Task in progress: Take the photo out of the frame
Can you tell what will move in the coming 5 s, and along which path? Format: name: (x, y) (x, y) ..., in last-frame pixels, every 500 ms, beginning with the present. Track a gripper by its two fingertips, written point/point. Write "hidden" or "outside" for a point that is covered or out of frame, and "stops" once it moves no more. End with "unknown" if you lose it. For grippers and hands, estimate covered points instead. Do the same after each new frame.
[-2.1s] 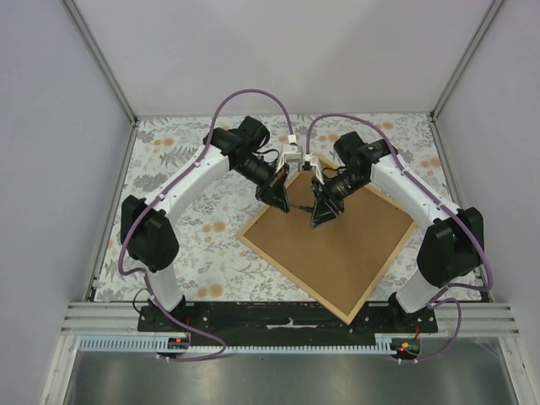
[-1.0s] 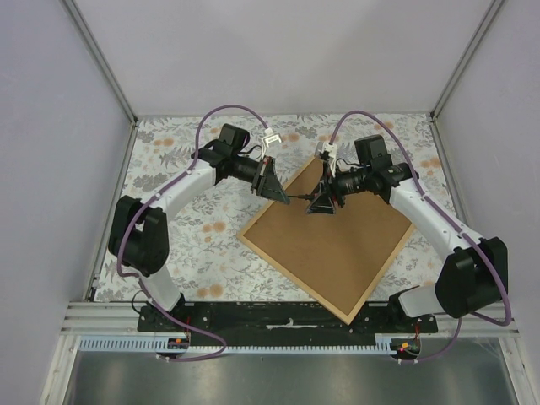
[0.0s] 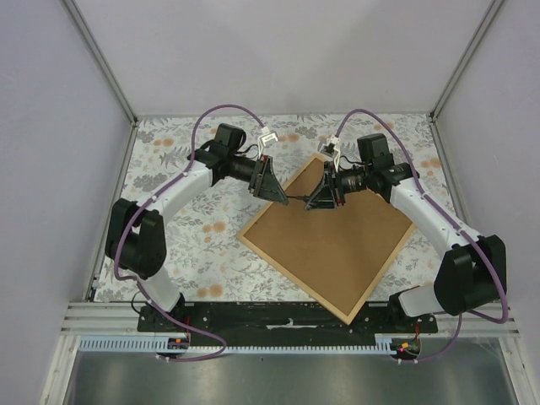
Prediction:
red-handled screwdriver: (308, 198) (304, 206) (296, 214) (286, 222) (282, 224) (280, 228) (278, 226) (281, 226) (286, 226) (291, 225) (297, 222)
robot's left gripper: (286, 198)/(287, 202) (251, 170)/(265, 178) (244, 202)/(261, 210) (246, 208)/(260, 214) (250, 217)/(257, 220) (251, 219)/(255, 220) (252, 219)/(254, 220) (252, 219)/(253, 220) (249, 218)/(259, 221) stops
robot's right gripper: (305, 206)/(306, 203) (308, 211)/(310, 209) (297, 228)/(300, 227) (286, 230)/(289, 229) (283, 233)/(286, 232) (281, 237)/(284, 236) (279, 235)/(282, 234) (275, 229)/(279, 229) (279, 229)/(282, 228) (294, 233)/(297, 231) (299, 227)/(302, 225)

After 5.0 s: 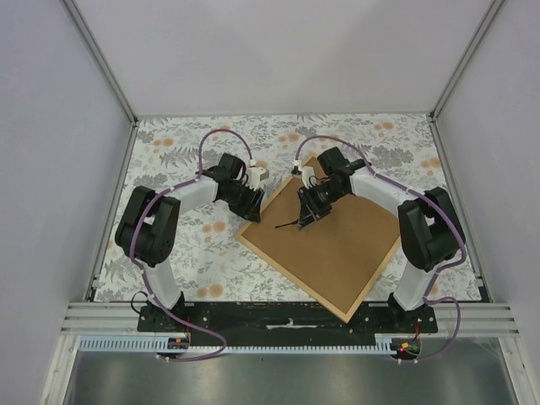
red-handled screwdriver: (297, 222) (297, 222) (298, 221) (300, 217) (303, 208) (305, 195) (303, 194) (300, 195) stops
robot's left gripper: (250, 215)/(259, 221) (249, 217)/(256, 222) (252, 218)/(255, 220) (252, 219)/(254, 220) (251, 210)/(254, 211) (264, 192)/(272, 195) (270, 189)/(277, 192) stops
robot's right gripper: (299, 228)/(302, 226) (299, 227)/(302, 225) (299, 226)/(302, 224) (300, 225)/(303, 223) (305, 210)/(308, 209) (306, 200)/(309, 199) (303, 200)/(307, 200) (300, 202)/(303, 202) stops

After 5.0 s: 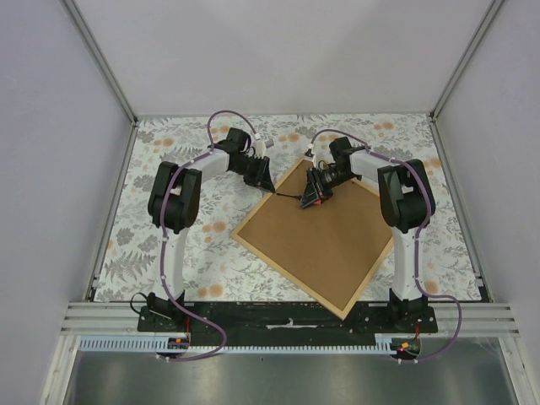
red-handled screwdriver: (299, 197) (298, 196) (298, 196) (298, 196) (302, 200) (307, 205) (312, 211) stops
robot's right gripper: (300, 207)/(303, 207) (298, 204)/(301, 204) (300, 207)/(302, 208) (299, 205)/(301, 206) (293, 202)/(296, 203) (301, 209)/(304, 209) (312, 219)/(316, 218) stops

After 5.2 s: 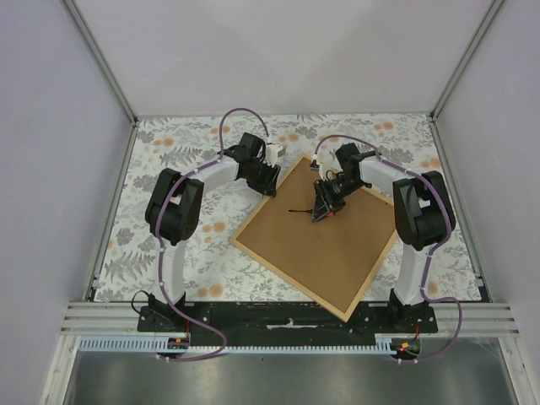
red-handled screwdriver: (312, 212) (312, 212) (312, 212) (312, 212) (312, 212) (312, 212) (312, 212) (312, 212) (313, 203) (315, 181) (316, 178)
robot's left gripper: (268, 191)/(276, 196) (271, 192)/(275, 195) (269, 195)/(274, 199) (269, 194)/(275, 198) (269, 194)/(274, 197) (269, 193)/(274, 196) (271, 194)/(271, 194) (268, 192)/(268, 192) (263, 186)/(271, 187) (276, 179)/(282, 180) (278, 187)/(281, 188)
robot's right gripper: (313, 220)/(316, 219) (313, 220)/(316, 219) (313, 220)/(316, 219) (313, 220)/(316, 219) (313, 220)/(316, 219) (313, 220)/(316, 219) (313, 220)/(316, 219) (313, 220)/(316, 219) (313, 217)/(317, 216) (317, 190)/(320, 190) (314, 186)/(317, 187)

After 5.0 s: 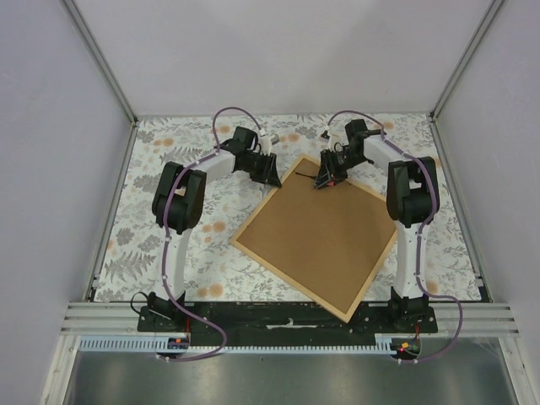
red-handled screwdriver: (316, 178) (315, 178) (310, 178) (306, 175) (326, 194) (327, 207) (326, 207) (325, 207) (324, 208) (337, 195) (356, 178)
robot's left gripper: (278, 186)/(281, 187) (278, 187)/(280, 188) (277, 188)/(280, 189) (273, 191)/(276, 192) (281, 171)/(291, 176) (280, 172)/(291, 178) (282, 172)/(290, 177) (285, 172)/(288, 174) (280, 172)/(282, 172) (264, 171)/(274, 171) (295, 132)/(307, 150)
robot's right gripper: (315, 187)/(318, 188) (312, 189)/(315, 189) (297, 199)/(301, 200) (306, 186)/(310, 184) (328, 216)/(333, 214) (327, 218)/(331, 216) (326, 218)/(330, 217) (326, 219)/(330, 217) (323, 220)/(327, 218) (333, 205)/(337, 203) (354, 191)/(358, 188)

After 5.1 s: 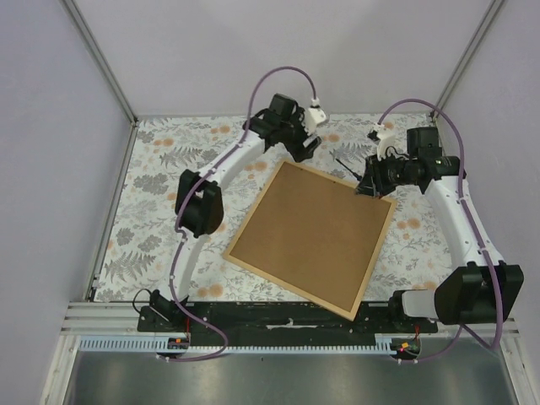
wooden picture frame: (313, 230) (310, 227) (306, 224) (293, 222) (281, 222) stops
red-handled screwdriver: (358, 176) (365, 176) (372, 176) (372, 177) (370, 179) stops
robot's left gripper: (300, 137)/(310, 156) (295, 151)/(298, 173) (290, 143)/(294, 165) (228, 147)/(237, 163) (207, 170)/(226, 179) (210, 180)/(227, 185) (213, 185)/(226, 188) (214, 185)/(226, 187) (217, 184)/(225, 185) (218, 184)/(222, 184) (216, 189)/(219, 188)
robot's right gripper: (356, 190)/(360, 188) (367, 189)/(371, 186) (369, 189)/(373, 187) (367, 190)/(371, 188) (364, 192)/(368, 190) (363, 192)/(367, 190) stops

